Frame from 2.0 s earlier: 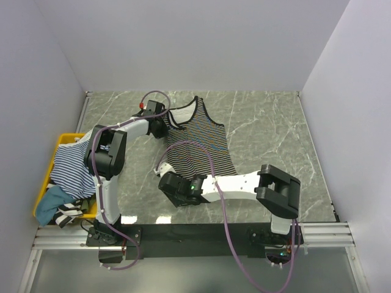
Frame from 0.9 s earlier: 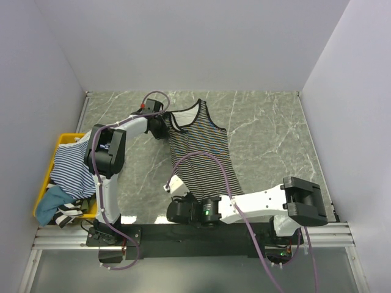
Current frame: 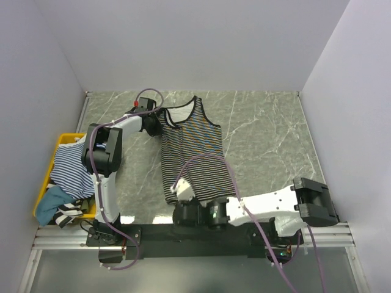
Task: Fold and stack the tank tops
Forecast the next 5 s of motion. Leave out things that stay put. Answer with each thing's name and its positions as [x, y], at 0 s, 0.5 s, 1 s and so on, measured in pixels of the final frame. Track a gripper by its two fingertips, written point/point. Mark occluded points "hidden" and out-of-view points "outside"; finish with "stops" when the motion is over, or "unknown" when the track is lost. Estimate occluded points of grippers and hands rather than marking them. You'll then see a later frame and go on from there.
black and white striped tank top: [195, 154] [194, 155] [192, 164] [192, 170] [192, 170] [191, 168] [191, 167] [190, 166] [189, 166] [190, 158] [191, 152]
robot's left gripper: [164, 133]/[164, 133] [160, 132]/[164, 129] [154, 127]/[160, 122] [145, 137]/[151, 131] [145, 140]/[150, 133] [147, 134]/[151, 128] [150, 129]/[150, 129] [147, 106]/[147, 106] [152, 111]/[153, 110] [147, 99]/[152, 95] [152, 143]/[155, 141]
robot's right gripper: [184, 212]/[188, 209] [173, 195]/[178, 192] [173, 213]/[178, 210] [186, 225]/[192, 222] [181, 220]/[188, 216] [169, 223]/[178, 217] [174, 221]/[174, 221] [175, 222]/[175, 222] [174, 221]/[174, 221] [169, 190]/[169, 190] [161, 195]/[170, 190]

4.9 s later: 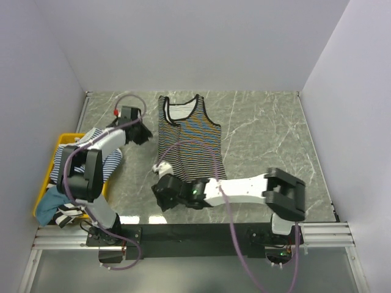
robot's left gripper: [149, 139]/[152, 135] [187, 140]/[192, 138] [203, 169]/[209, 168] [204, 173]/[210, 172] [207, 176]/[212, 175] [216, 183]/[223, 183] [216, 201]/[225, 203] [213, 205]/[219, 207] [219, 209]/[219, 209] [222, 204]/[222, 204] [221, 208]/[226, 211]
robot's right gripper: [159, 202]/[167, 197] [218, 168]/[229, 170] [222, 135]/[229, 138] [216, 129]/[222, 132] [220, 129]/[220, 129] [227, 141]/[227, 141] [229, 144]/[229, 144] [230, 144]/[230, 144] [232, 144]/[232, 144] [233, 141]/[233, 141] [233, 141]/[233, 141]

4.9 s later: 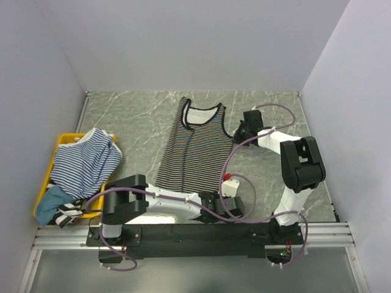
robot's left gripper: [222, 209]/[227, 211] [221, 206]/[226, 209] [220, 208]/[221, 209] [216, 203]/[216, 203] [202, 196]/[202, 196] [190, 200]/[190, 200] [188, 202]/[188, 202] [182, 204]/[185, 202] [184, 186]/[189, 184] [188, 189]/[189, 188] [159, 195]/[169, 190]
robot's right gripper: [233, 141]/[233, 141] [233, 141]/[233, 141] [233, 141]/[233, 141] [236, 142]/[236, 142] [227, 126]/[227, 126] [200, 126]/[200, 126] [196, 130]/[196, 130] [190, 129]/[195, 129] [197, 110]/[203, 111] [210, 148]/[215, 149] [198, 197]/[206, 197]

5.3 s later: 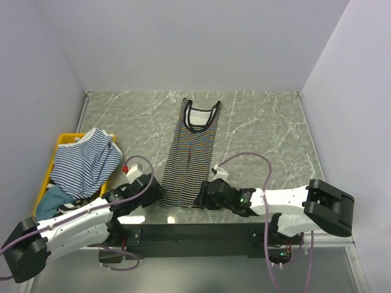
black and white striped tank top: [191, 155] [190, 158] [191, 169] [191, 175] [191, 175] [190, 176] [191, 161] [191, 146] [192, 134] stops
robot's left gripper: [155, 197]/[165, 191] [165, 193]/[165, 193] [170, 209]/[170, 209] [169, 219]/[171, 218] [163, 223]/[172, 219] [167, 227]/[169, 226] [170, 212]/[170, 212] [174, 164]/[175, 164] [174, 141]/[177, 138] [165, 141]/[173, 133] [165, 171]/[177, 163]
robot's right gripper: [194, 202]/[203, 203] [200, 205]/[200, 205] [208, 218]/[208, 218] [206, 222]/[214, 221] [209, 229]/[217, 229] [209, 232]/[211, 232] [207, 207]/[207, 207] [209, 162]/[209, 162] [206, 136]/[207, 137] [208, 136]/[217, 137] [207, 164]/[216, 165]

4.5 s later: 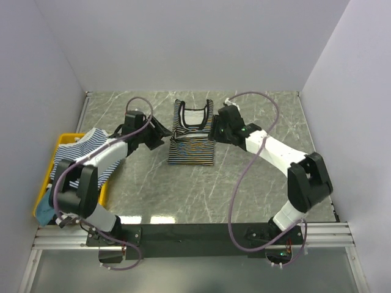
black and white striped tank top: [192, 134] [192, 134] [195, 141] [198, 153] [200, 169] stops
robot's left gripper: [164, 142]/[172, 134] [165, 171]/[177, 163] [171, 163]/[174, 161] [165, 175]/[166, 174] [157, 167]/[164, 162] [173, 177]/[173, 177] [172, 180]/[172, 180] [170, 180]/[170, 180] stops
robot's right gripper: [208, 137]/[218, 139] [206, 163]/[216, 164] [208, 163]/[208, 163] [201, 191]/[201, 191] [195, 198]/[201, 197] [183, 169]/[183, 169] [177, 162]/[180, 161] [180, 161]/[185, 158] [183, 161]/[187, 159] [181, 164]/[186, 161] [183, 168]/[187, 165]

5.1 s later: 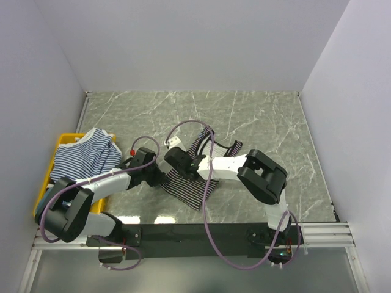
robot's left gripper: [168, 179]/[168, 179] [167, 178]/[167, 178] [164, 177]/[164, 177] [159, 174]/[159, 174] [169, 161]/[173, 159] [191, 181]/[191, 181] [191, 188]/[191, 188] [186, 186]/[186, 186] [176, 182]/[176, 182] [172, 182]/[172, 182] [171, 182]/[171, 182]
robot's right gripper: [184, 166]/[187, 165] [190, 161]/[190, 161] [190, 157]/[190, 157] [191, 159]/[191, 159] [199, 146]/[205, 146] [198, 172]/[202, 170] [209, 181]/[215, 179] [208, 181]/[216, 178] [202, 184]/[208, 181] [192, 182]/[197, 179] [194, 185]/[199, 182]

